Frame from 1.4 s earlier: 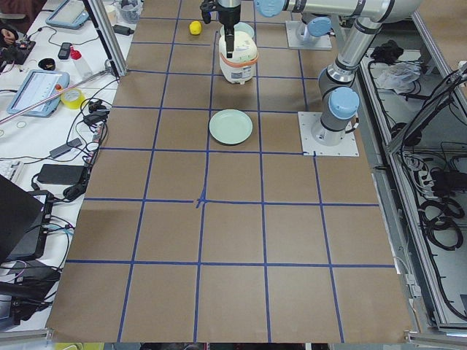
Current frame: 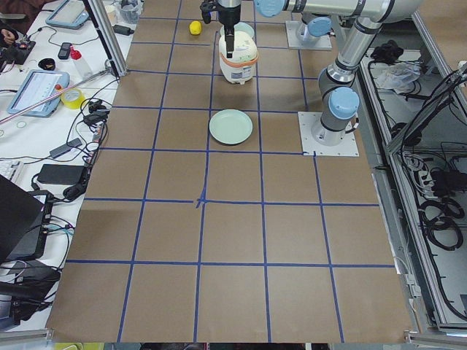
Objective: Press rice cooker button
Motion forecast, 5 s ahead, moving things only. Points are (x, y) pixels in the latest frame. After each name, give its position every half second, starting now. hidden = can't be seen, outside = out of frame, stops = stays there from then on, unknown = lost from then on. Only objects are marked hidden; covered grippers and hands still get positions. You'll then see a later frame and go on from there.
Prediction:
white rice cooker lid: (240, 45) (240, 45) (240, 45) (240, 45) (240, 45) (240, 45) (240, 45) (240, 45) (240, 45) (242, 42) (247, 35)

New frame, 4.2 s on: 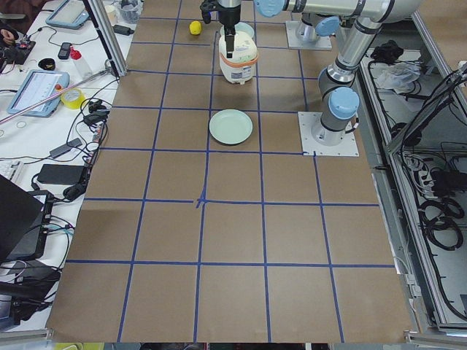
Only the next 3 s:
white rice cooker lid: (240, 45) (244, 39) (248, 33) stops

